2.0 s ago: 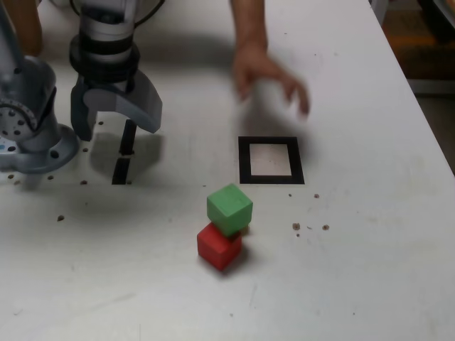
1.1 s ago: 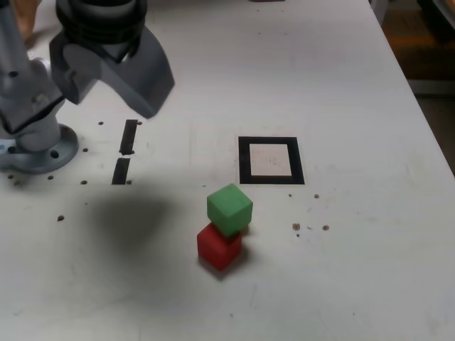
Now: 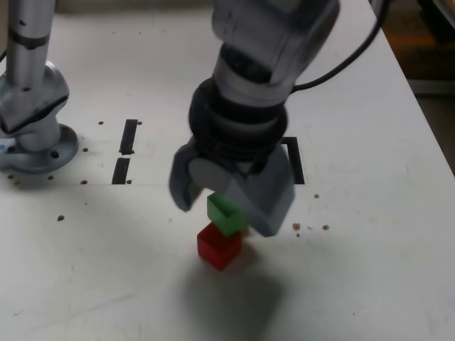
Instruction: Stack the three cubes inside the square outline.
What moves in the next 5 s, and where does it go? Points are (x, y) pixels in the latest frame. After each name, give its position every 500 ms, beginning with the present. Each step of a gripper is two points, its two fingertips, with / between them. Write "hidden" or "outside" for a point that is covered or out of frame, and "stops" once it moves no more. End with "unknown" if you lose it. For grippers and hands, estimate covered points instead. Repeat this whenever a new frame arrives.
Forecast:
green cube: (230, 210) (230, 210) (232, 212) (268, 218) (304, 224) (309, 237) (314, 251) (318, 262) stops
gripper: (268, 235)/(201, 196) (249, 240)/(202, 212) (231, 234)/(207, 220) (225, 206)/(214, 200) (301, 232)/(291, 227) (322, 263)/(309, 256) (358, 294)/(292, 257) (300, 245)/(228, 205) (225, 241)/(162, 207) (239, 269)/(181, 237) (215, 262)/(196, 251)

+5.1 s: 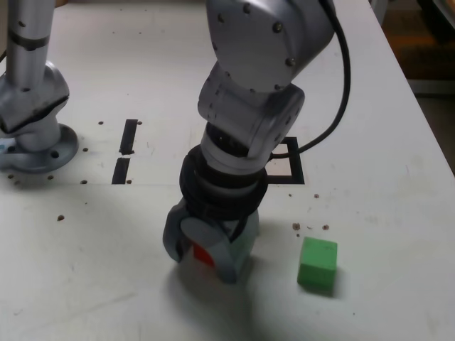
red cube: (213, 244) (205, 153) (243, 121) (264, 146) (267, 153) stops
yellow cube: hidden (231, 210) (231, 210) (231, 210) (231, 210) (231, 210) (231, 210) (231, 210) (232, 200) (246, 153) (261, 107)
gripper: (211, 259)/(196, 251) (192, 148)/(178, 143) (257, 133)/(244, 131) (264, 161)/(251, 158) (306, 165)/(249, 153) (297, 133)/(231, 122) (267, 174)/(201, 177) (256, 209)/(200, 212) (225, 219)/(210, 220) (222, 144)/(208, 144) (258, 117)/(246, 115)

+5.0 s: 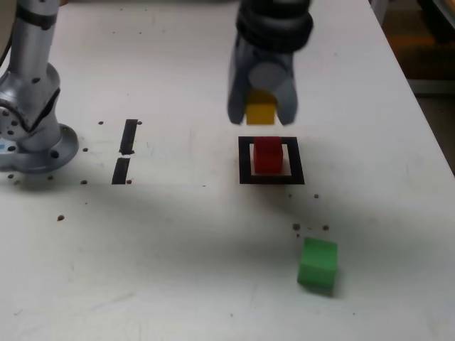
green cube: (318, 262) (318, 262) (318, 262) (318, 262) (318, 262) (318, 262) (313, 260) (301, 223) (287, 162) (272, 102) (278, 110)
yellow cube: (261, 107) (269, 132) (272, 135) (273, 136) hidden (273, 136) stops
gripper: (258, 117)/(246, 115) (266, 142)/(254, 140) (301, 151)/(252, 142) (302, 145)/(240, 132) (358, 208)/(277, 177) (338, 276)/(276, 244) (311, 267)/(296, 261) (292, 227)/(282, 223) (281, 102)/(271, 100) (267, 109)/(258, 107) (274, 117)/(263, 114)

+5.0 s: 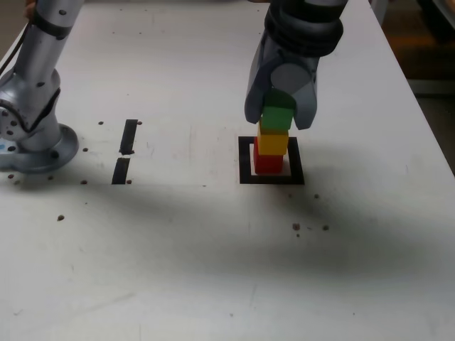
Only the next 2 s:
gripper: (274, 117)/(263, 114) (286, 126)/(260, 118) (317, 132)/(254, 112) (258, 92)/(190, 73) (191, 104)/(125, 89)

